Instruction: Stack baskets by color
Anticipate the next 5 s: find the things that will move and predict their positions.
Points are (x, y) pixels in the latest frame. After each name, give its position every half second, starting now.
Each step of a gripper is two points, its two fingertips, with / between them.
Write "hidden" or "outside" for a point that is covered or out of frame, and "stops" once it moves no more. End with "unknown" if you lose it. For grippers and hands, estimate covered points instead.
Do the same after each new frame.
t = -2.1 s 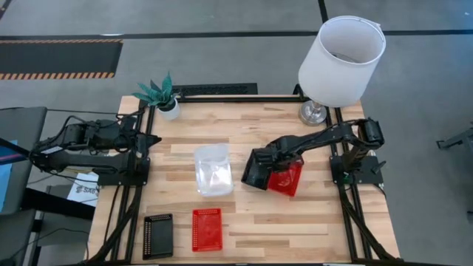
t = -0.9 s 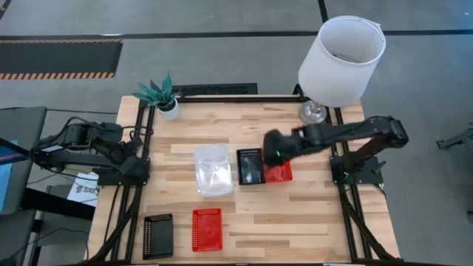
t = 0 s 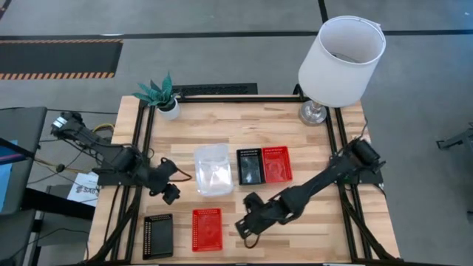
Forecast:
red plastic basket: (207, 230) (207, 230) (210, 230) (220, 236) (234, 233) (282, 227) (299, 203) (310, 180) (302, 163) (293, 154) (287, 153)
robot's left gripper: (174, 191)/(179, 196) (176, 188)/(181, 193) (177, 186)/(182, 191) (178, 186)/(183, 191) (178, 185)/(183, 190) (179, 183)/(184, 188) (183, 180)/(189, 184) (185, 176)/(190, 179) stops
robot's right gripper: (241, 225)/(244, 224) (217, 221)/(223, 218) (219, 221)/(226, 218) (223, 222)/(224, 222) (239, 216)/(239, 215) (292, 209)/(293, 209) (313, 184)/(314, 184) (319, 166)/(320, 166) (311, 151)/(312, 151) (300, 140)/(301, 139) (293, 141)/(293, 141)

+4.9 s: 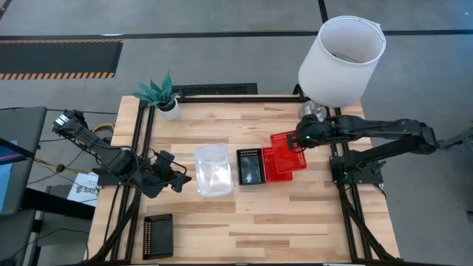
red plastic basket: (288, 152) (284, 155) (280, 158) (276, 162) (276, 164) (276, 163) (272, 165) stops
robot's left gripper: (186, 175)/(191, 178) (186, 174)/(192, 177) (186, 174)/(192, 177) (186, 175)/(192, 178) (186, 175)/(192, 178) (186, 175)/(192, 178) (186, 175)/(192, 178) (175, 205)/(179, 210) (151, 232)/(156, 239) (138, 235)/(146, 241) (140, 228)/(148, 233)
robot's right gripper: (295, 140)/(296, 140) (285, 146)/(285, 146) (284, 147)/(285, 147) (283, 151)/(284, 151) (283, 154)/(284, 154) (283, 156)/(285, 156) (281, 155)/(286, 155) (279, 151)/(286, 151) (279, 158)/(285, 158) stops

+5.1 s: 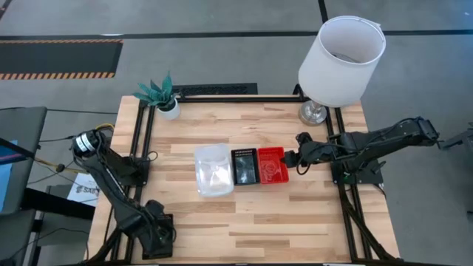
black plastic basket: (158, 236) (158, 236) (162, 246) (189, 234) (216, 222) (238, 213) (228, 233) (234, 225) (237, 220) stops
robot's left gripper: (144, 226)/(150, 231) (143, 227)/(148, 232) (152, 235)/(154, 238) (175, 229)/(176, 230) (206, 215)/(206, 215) (230, 202)/(230, 202) (219, 224)/(219, 224) (223, 227)/(223, 227) (224, 214)/(225, 214) (224, 214)/(232, 216) (212, 201)/(222, 204)
robot's right gripper: (279, 160)/(285, 159) (280, 161)/(285, 160) (280, 163)/(285, 162) (278, 166)/(283, 165) (279, 186)/(284, 185) (261, 204)/(266, 203) (262, 206)/(267, 203) (262, 208)/(267, 205) (262, 211)/(267, 209) (257, 217)/(265, 214) (250, 217)/(258, 214)

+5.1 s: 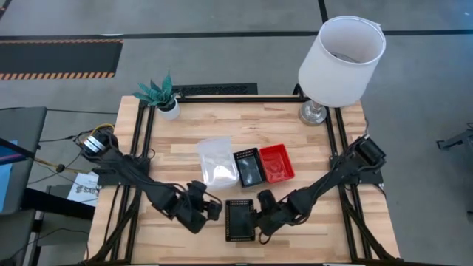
black plastic basket: (250, 168) (250, 168) (250, 168) (250, 168) (250, 168) (250, 168) (250, 168) (249, 169) (249, 171) (249, 174) (249, 177)
black plastic basket: (240, 220) (241, 219) (242, 218) (261, 161) (243, 164) (250, 160) (253, 163) (248, 169) (247, 171) (249, 174) (249, 177)
robot's left gripper: (210, 202)/(220, 205) (199, 203)/(209, 206) (193, 206)/(203, 211) (190, 206)/(199, 210) stops
robot's right gripper: (249, 218)/(257, 215) (252, 219)/(255, 218) (247, 216)/(247, 215) (272, 159)/(272, 159) (250, 159)/(250, 159) (259, 155)/(259, 155) (263, 158)/(263, 158) (256, 163)/(257, 163) (256, 165)/(257, 165) (256, 167)/(258, 167) (256, 172)/(258, 171)

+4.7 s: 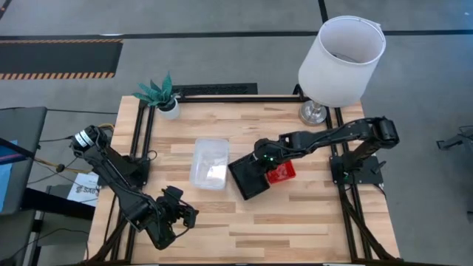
black plastic basket: (249, 176) (249, 178) (248, 181) (248, 181) (248, 175) (248, 169) (248, 169) (248, 168) (247, 167) (246, 167) (242, 166)
red plastic basket: (278, 163) (278, 163) (278, 163) (278, 163) (278, 163) (278, 163) (278, 164) (278, 164) (276, 166) (274, 168) (268, 170)
red plastic basket: (278, 163) (278, 163) (278, 163) (278, 163) (278, 163) (278, 163) (278, 164) (278, 164) (276, 166) (274, 168) (268, 170)
black plastic basket: (249, 176) (249, 178) (248, 181) (248, 181) (248, 175) (248, 168) (248, 168) (248, 167) (247, 167) (246, 167) (242, 166)
robot's right gripper: (256, 170)/(258, 170) (256, 177)/(258, 175) (253, 172)/(258, 170) (248, 172)/(249, 170) (245, 170)/(245, 170) (246, 156)/(247, 155) (265, 152)/(266, 151) (286, 166)/(287, 166) (276, 175)/(276, 175) (266, 180)/(267, 180) (260, 176)/(260, 176)

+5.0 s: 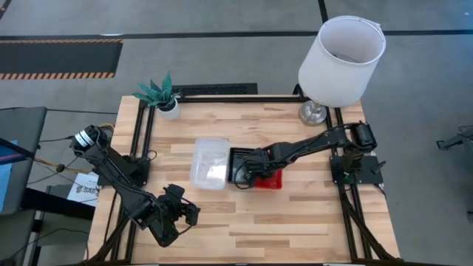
robot's left gripper: (190, 204)/(200, 208) (191, 204)/(201, 207) (191, 203)/(201, 207) (189, 172)/(190, 187) (127, 129)/(114, 146) (119, 132)/(104, 146) (141, 161)/(128, 174) (161, 179)/(149, 192) (173, 188)/(163, 200) (176, 187)/(166, 199) (185, 165)/(181, 178)
robot's right gripper: (260, 176)/(260, 176) (282, 170)/(282, 170) (279, 164)/(280, 164) (296, 157)/(297, 156) (326, 132)/(326, 130) (345, 127)/(344, 126) (324, 149)/(323, 148) (309, 165)/(309, 163) (307, 167)/(306, 166) (302, 162)/(302, 161) (298, 154)/(298, 152)

